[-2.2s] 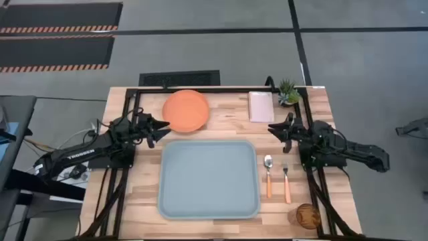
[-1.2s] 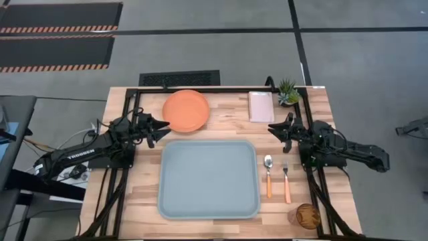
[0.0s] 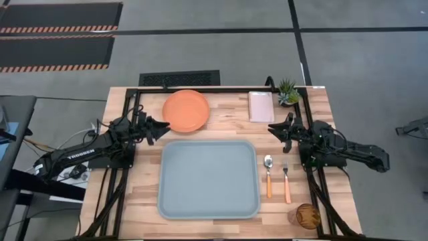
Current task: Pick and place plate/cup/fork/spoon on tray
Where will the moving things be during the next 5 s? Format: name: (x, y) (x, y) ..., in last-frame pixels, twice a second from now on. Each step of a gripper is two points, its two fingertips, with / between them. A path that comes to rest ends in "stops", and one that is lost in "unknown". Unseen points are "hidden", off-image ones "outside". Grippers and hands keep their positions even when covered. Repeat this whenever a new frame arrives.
robot's left gripper: (170, 125)/(171, 129) (170, 125)/(171, 129) (168, 120)/(170, 122) (166, 118)/(168, 118) (167, 114)/(165, 113) (162, 97)/(160, 99) (175, 101)/(175, 103) (175, 102)/(175, 104) (175, 103)/(174, 105) (177, 103)/(176, 105) (181, 105)/(182, 106)
robot's right gripper: (267, 130)/(268, 126) (267, 130)/(268, 126) (268, 129)/(268, 125) (268, 128)/(268, 125) (271, 120)/(271, 119) (282, 124)/(282, 119) (312, 149)/(315, 148) (308, 119)/(302, 119) (269, 157)/(270, 155) (303, 175)/(305, 173) (303, 177)/(305, 174)

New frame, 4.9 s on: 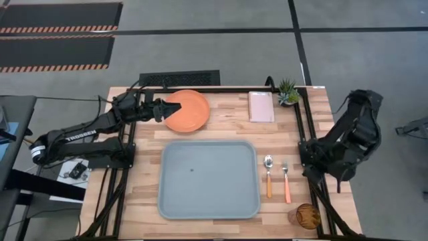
amber plastic cup: (305, 216) (305, 216) (305, 216) (305, 216) (305, 216) (305, 216) (305, 216) (305, 216) (305, 215) (304, 212) (299, 208)
robot's right gripper: (303, 177)/(305, 174) (301, 178)/(304, 173) (306, 187)/(309, 180) (309, 198)/(314, 189) (313, 206)/(319, 197) (314, 210)/(320, 200) (313, 212)/(319, 202) (311, 211)/(317, 202) (313, 208)/(315, 204) (311, 205)/(312, 205) (307, 201)/(307, 201)

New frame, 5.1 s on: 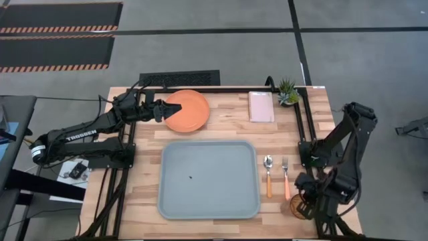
amber plastic cup: (298, 207) (287, 190) (268, 162) (245, 126) (229, 94) (218, 88) (211, 91) (210, 91) (211, 96) (211, 111) (213, 118)
robot's left gripper: (181, 105)/(181, 107) (181, 107)/(182, 108) (181, 104)/(180, 105) (186, 93)/(189, 94) (201, 98)/(206, 100) (207, 98)/(213, 100) (205, 96)/(212, 99) (207, 101)/(209, 101) (208, 101)/(208, 101) (208, 102)/(213, 105) (207, 112)/(212, 116)
robot's right gripper: (306, 199)/(306, 198) (297, 183)/(297, 183) (278, 155)/(278, 155) (251, 121)/(252, 121) (240, 91)/(240, 91) (227, 88)/(227, 88) (221, 90)/(222, 90) (217, 92)/(218, 92) (218, 96)/(218, 96) (218, 110)/(218, 109) (218, 110)/(219, 109)

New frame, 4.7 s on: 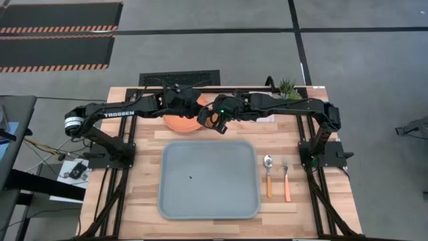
amber plastic cup: (212, 117) (214, 118) (217, 120) (221, 123) (195, 138) (175, 140) (173, 143) stops
robot's left gripper: (208, 109)/(213, 113) (207, 114)/(210, 116) (207, 112)/(207, 112) (211, 114)/(211, 114) (183, 130)/(183, 130) (167, 133)/(167, 133) (166, 137)/(166, 137) (167, 138)/(167, 138) (168, 138)/(168, 138) (166, 137)/(167, 139) (167, 134)/(172, 138)
robot's right gripper: (219, 110)/(220, 110) (216, 110)/(217, 110) (214, 108)/(214, 106) (221, 99)/(225, 91) (256, 100)/(260, 93) (285, 113)/(288, 106) (291, 118)/(294, 111) stops

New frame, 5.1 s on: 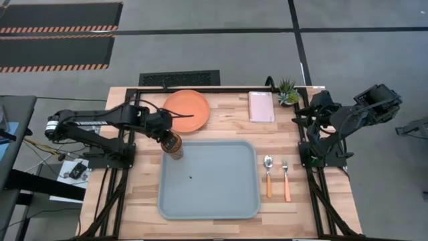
robot's left gripper: (168, 133)/(173, 137) (165, 117)/(172, 120) (155, 105)/(161, 106) (154, 104)/(161, 106) (153, 103)/(162, 106) (150, 102)/(160, 103) (155, 102)/(164, 101) (158, 108)/(167, 106) (163, 110)/(169, 109) (167, 112)/(167, 112) (173, 106)/(173, 106)
robot's right gripper: (291, 121)/(294, 114) (285, 110)/(290, 106) (226, 113)/(232, 110) (207, 117)/(213, 116) (206, 121)/(213, 119) (204, 118)/(211, 117) (210, 122)/(218, 119) (217, 117)/(224, 114) (218, 120)/(225, 116) (217, 124)/(224, 119) (222, 121)/(229, 116)

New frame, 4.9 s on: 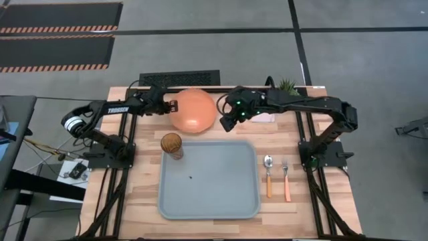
orange plate: (193, 110) (194, 120) (196, 130) (197, 140) (196, 163) (192, 185) (189, 194) (188, 193) (186, 188) stops
robot's left gripper: (171, 108)/(171, 108) (176, 97)/(176, 97) (178, 87)/(178, 87) (184, 123)/(184, 123) (174, 147)/(174, 147) (167, 179)/(167, 179) (163, 184)/(163, 184) (164, 181)/(164, 181) (163, 178)/(163, 178) (162, 179)/(162, 179) (157, 179)/(162, 179)
robot's right gripper: (220, 123)/(227, 118) (231, 114)/(238, 109) (239, 112)/(246, 106) (241, 115)/(248, 109) (242, 117)/(248, 111) stops

